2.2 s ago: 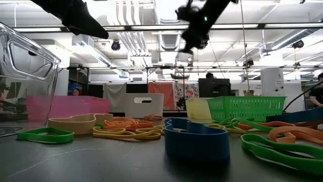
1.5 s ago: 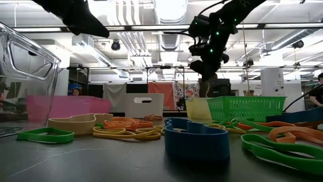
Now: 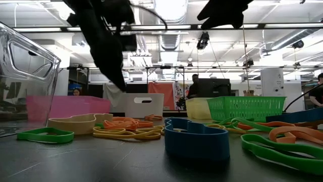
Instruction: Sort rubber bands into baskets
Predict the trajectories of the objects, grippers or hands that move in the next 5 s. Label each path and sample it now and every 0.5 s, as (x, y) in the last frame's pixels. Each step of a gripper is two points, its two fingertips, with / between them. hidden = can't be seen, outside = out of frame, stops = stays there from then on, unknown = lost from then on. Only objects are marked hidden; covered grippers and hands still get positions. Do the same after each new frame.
left gripper: (124, 92)/(126, 90) (124, 111)/(128, 109) (123, 118)/(127, 116) (121, 121)/(125, 119) (120, 114)/(122, 113) (108, 81)/(110, 80) (96, 70)/(98, 69) (84, 74)/(87, 73) (89, 58)/(92, 57) (98, 38)/(101, 36) (100, 35)/(102, 32)
right gripper: (197, 19)/(201, 28) (197, 20)/(200, 29) (197, 21)/(201, 30) (197, 22)/(201, 31) (197, 21)/(200, 30) (197, 21)/(200, 30) (194, 22)/(198, 31) (189, 23)/(194, 32) (177, 45)/(183, 52) (162, 73)/(171, 76) (153, 97)/(166, 99)

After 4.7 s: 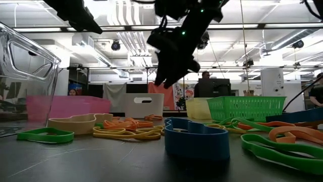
small green rubber band: hidden hidden hidden hidden hidden (158, 96) (146, 70) (146, 84) hidden hidden hidden
left gripper: (100, 34)/(102, 31) (101, 36)/(103, 33) (103, 40)/(105, 38) (106, 40)/(107, 37) (108, 40)/(110, 38) (108, 45)/(109, 43) (108, 43)/(110, 41) (108, 46)/(110, 44) (107, 48)/(109, 46) (106, 49)/(108, 47) (105, 51)/(107, 49)
right gripper: (156, 85)/(166, 88) (154, 103)/(169, 105) (164, 114)/(178, 113) (165, 120)/(176, 120) (168, 116)/(170, 116) (161, 92)/(163, 94) (144, 66)/(145, 68) (144, 77)/(146, 79) (147, 83)/(150, 85) (150, 89)/(155, 90) (153, 95)/(160, 96)

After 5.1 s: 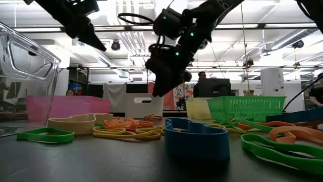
small orange rubber band: (153, 118) (155, 115) (157, 112) (168, 103) (221, 72) (243, 90) hidden hidden hidden hidden hidden
left gripper: (104, 51)/(106, 49) (105, 51)/(107, 49) (105, 50)/(107, 48) (106, 50)/(108, 48) (106, 52)/(108, 50) (111, 52)/(113, 50) (117, 59)/(118, 56) (122, 67)/(124, 65) (127, 93)/(129, 89) (125, 117)/(130, 115) (126, 122)/(130, 121)
right gripper: (153, 96)/(160, 97) (154, 98)/(160, 99) (155, 100)/(159, 101) (165, 95)/(168, 96) (213, 64)/(216, 64) (239, 81)/(243, 82) (221, 75)/(224, 78) (192, 63)/(195, 68) (190, 37)/(191, 47) (191, 40)/(193, 49) (191, 40)/(193, 49)

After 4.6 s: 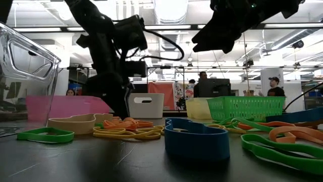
small orange rubber band: (126, 120) (126, 120) (128, 115) (137, 89) (143, 70) (144, 73) (158, 75) (208, 86) hidden hidden hidden
left gripper: (125, 122)/(130, 120) (127, 122)/(130, 121) (131, 115)/(133, 114) (144, 83)/(146, 81) (149, 63)/(151, 61) (150, 66)/(152, 63) (150, 64)/(153, 62) (150, 60)/(152, 58) (148, 64)/(150, 62) (140, 70)/(142, 67) (115, 89)/(119, 87)
right gripper: (192, 40)/(194, 50) (191, 39)/(193, 49) (189, 41)/(191, 50) (176, 53)/(179, 62) (149, 62)/(155, 69) (151, 65)/(154, 69) (165, 69)/(167, 71) (218, 75)/(220, 76) (234, 78)/(238, 79) (216, 69)/(221, 72) (195, 55)/(200, 60)

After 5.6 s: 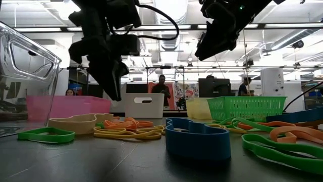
wide tan rubber band: (79, 124) (79, 124) (79, 124) (88, 120) (97, 112) (106, 104) (113, 99) (125, 113) (131, 119) (131, 119) (134, 103)
left gripper: (117, 101)/(121, 100) (106, 115)/(114, 113) (104, 120)/(109, 119) (108, 108)/(112, 106) (114, 98)/(117, 96) (120, 87)/(123, 85) (125, 80)/(128, 78) (124, 83)/(128, 81) (117, 110)/(123, 108) (118, 118)/(122, 117) (125, 88)/(128, 86)
right gripper: (195, 55)/(200, 61) (196, 56)/(201, 61) (197, 59)/(202, 64) (197, 60)/(202, 65) (189, 58)/(194, 65) (180, 56)/(185, 64) (173, 54)/(178, 64) stops

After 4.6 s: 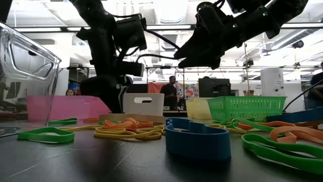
wide tan rubber band: (131, 119) (135, 99) (141, 73) (150, 49) (157, 54) (191, 67) (208, 87) (211, 95) (207, 95) hidden hidden
left gripper: (118, 119)/(122, 118) (127, 80)/(130, 78) (141, 53)/(144, 51) (157, 30)/(159, 27) (164, 30)/(166, 28) (156, 34)/(158, 31) (149, 31)/(152, 28) (146, 34)/(148, 31) (133, 50)/(135, 48) (130, 71)/(134, 68) (131, 93)/(136, 89)
right gripper: (174, 57)/(178, 66) (174, 56)/(178, 66) (169, 42)/(173, 55) (165, 31)/(168, 46) (166, 35)/(169, 42) (172, 45)/(174, 48) (198, 69)/(200, 70) (203, 79)/(205, 80) (199, 76)/(206, 77) (197, 68)/(206, 70) (197, 59)/(206, 63)

